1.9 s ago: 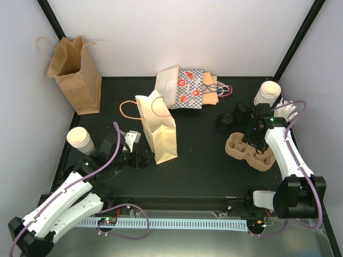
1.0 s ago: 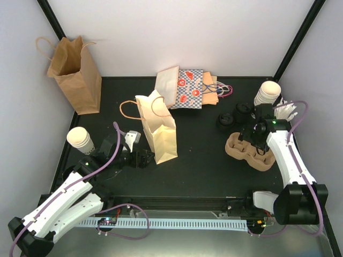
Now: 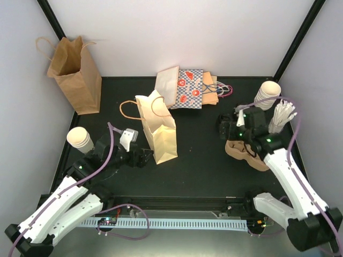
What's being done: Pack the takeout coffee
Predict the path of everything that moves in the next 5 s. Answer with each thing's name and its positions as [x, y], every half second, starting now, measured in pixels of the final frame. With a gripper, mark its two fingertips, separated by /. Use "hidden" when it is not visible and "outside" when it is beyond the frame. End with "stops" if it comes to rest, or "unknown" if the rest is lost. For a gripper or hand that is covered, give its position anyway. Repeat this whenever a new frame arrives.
brown pulp cup carrier: [250, 150] [250, 150] [250, 150] [250, 150] [250, 150] [250, 150] [249, 149] [249, 147] [234, 142] [211, 139] [200, 145]
robot's left gripper: [137, 146]/[153, 152] [138, 140]/[154, 149] [138, 141]/[154, 150] [138, 141]/[154, 150] [138, 141]/[154, 150] [138, 141]/[154, 150] [137, 141]/[154, 150] [138, 141]/[154, 150] [138, 141]/[154, 150] [135, 139]/[152, 149] [135, 139]/[152, 148]
robot's right gripper: [219, 127]/[238, 127] [217, 139]/[228, 137] [222, 143]/[231, 141] [224, 145]/[229, 143] [227, 145]/[230, 144] [229, 142]/[231, 141] [230, 141]/[232, 140] [234, 133]/[236, 133] [241, 120]/[244, 119] [202, 132]/[204, 130] [199, 137]/[206, 133]

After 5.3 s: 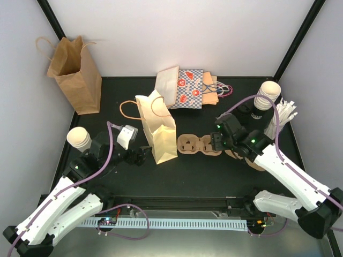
stack of pulp cup carriers: [249, 153] [249, 153] [249, 153] [258, 154] [266, 158] [272, 159] stops
robot's right gripper: [212, 139]/[226, 137] [227, 137]/[231, 138] [240, 144]/[240, 144] [254, 147]/[254, 147] [268, 144]/[273, 149] [221, 129]/[238, 132] [194, 147]/[213, 145] [192, 144]/[208, 143] [194, 144]/[206, 144] [195, 146]/[204, 146] [196, 136]/[209, 136]

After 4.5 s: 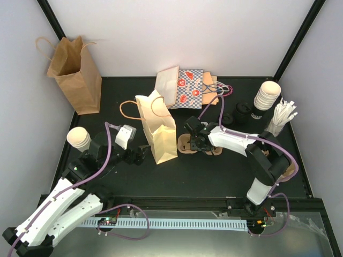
brown pulp cup carrier: [200, 145] [200, 145] [200, 145] [200, 145] [200, 143] [199, 139] [207, 129] [208, 124] [209, 124] stops
robot's left gripper: [133, 138]/[150, 147] [133, 138]/[150, 148] [133, 138]/[150, 147] [133, 138]/[150, 147] [133, 138]/[150, 147] [133, 138]/[150, 147] [130, 139]/[148, 146] [130, 124]/[149, 126] [124, 124]/[144, 121] [132, 131]/[149, 124] [138, 128]/[146, 123]
robot's right gripper: [195, 145]/[204, 145] [196, 136]/[210, 136] [191, 140]/[211, 139] [192, 144]/[207, 143] [194, 146]/[204, 145] [195, 139]/[204, 139] [204, 130]/[213, 129] [206, 123]/[215, 120] [206, 123]/[215, 120] [207, 123]/[215, 120] [209, 125]/[217, 122]

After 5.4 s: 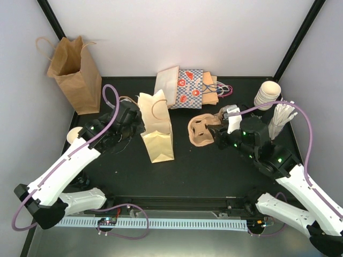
cream paper bag with handles: [156, 126] [166, 134] [162, 129] [164, 135] [168, 137] [167, 138] [167, 138] [170, 138] stops
brown pulp cup carrier: [211, 126] [213, 121] [215, 117] [201, 123] [185, 127] [180, 133] [183, 144] [184, 157] [185, 153] [181, 136] [178, 133]
robot's left gripper: [139, 124]/[139, 123] [145, 127]/[145, 127] [143, 123]/[144, 123] [148, 128]/[148, 129] [154, 135]/[154, 135] [153, 133]/[153, 133] [154, 128]/[154, 128] [155, 124]/[155, 124] [155, 124]/[155, 124] [156, 126]/[156, 126] [156, 126]/[157, 126]
robot's right gripper: [208, 126]/[217, 122] [211, 119]/[219, 115] [214, 116]/[221, 112] [201, 121]/[207, 117] [185, 125]/[187, 121] [181, 132]/[182, 130] [184, 143]/[183, 141] [186, 156]/[186, 154] [187, 154]/[188, 151] [185, 131]/[186, 128] [180, 130]/[182, 128]

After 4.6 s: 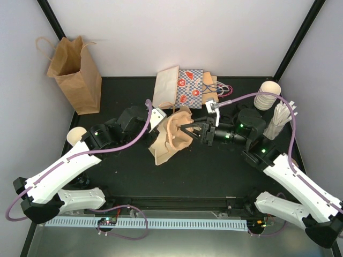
cream paper bag with handles: [170, 135] [172, 137] [176, 139] [180, 140] [185, 145] [187, 146] [186, 146] [184, 147] [181, 148] [178, 147] [174, 147]
brown pulp cup carrier: [180, 131] [179, 133] [181, 134] [181, 136] [184, 144] [184, 150] [185, 152] [183, 152] [180, 154] [177, 154] [173, 155]
robot's left gripper: [156, 126]/[156, 126] [157, 126]/[157, 126] [159, 129]/[159, 129] [164, 133]/[164, 133] [170, 136]/[170, 136] [172, 137]/[172, 137] [172, 136]/[172, 136] [168, 134]/[169, 134] [167, 135]/[167, 135] [164, 135]/[164, 135] [158, 133]/[159, 134]
robot's right gripper: [182, 127]/[183, 124] [181, 132]/[184, 130] [185, 131]/[189, 129] [186, 135]/[191, 133] [189, 141]/[194, 137] [189, 147]/[194, 142] [188, 152]/[192, 147] [185, 156]/[190, 151] [182, 157]/[187, 152] [179, 158]/[183, 153] [174, 160]/[178, 155]

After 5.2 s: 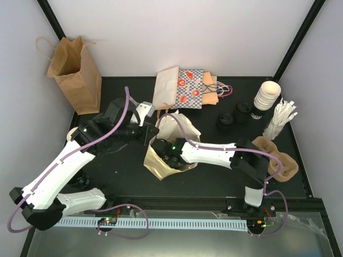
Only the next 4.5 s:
cream paper bag with handles: [172, 146] [177, 152] [179, 154] [178, 154] [178, 153] [179, 152] [179, 153] stops
robot's left gripper: [156, 130]/[158, 131] [151, 126]/[162, 131] [150, 127]/[162, 132] [150, 127]/[161, 133] [151, 129]/[162, 134] [152, 133]/[162, 137] [152, 134]/[161, 139] [153, 133]/[162, 138] [151, 130]/[159, 134] [150, 135]/[160, 136]
robot's right gripper: [174, 163]/[177, 158] [183, 171]/[187, 165] [185, 173]/[189, 168] [184, 175]/[190, 167] [180, 179]/[192, 163] [178, 174]/[191, 158] [179, 172]/[191, 157] [181, 168]/[194, 151] [181, 165]/[194, 150] [178, 164]/[191, 149]

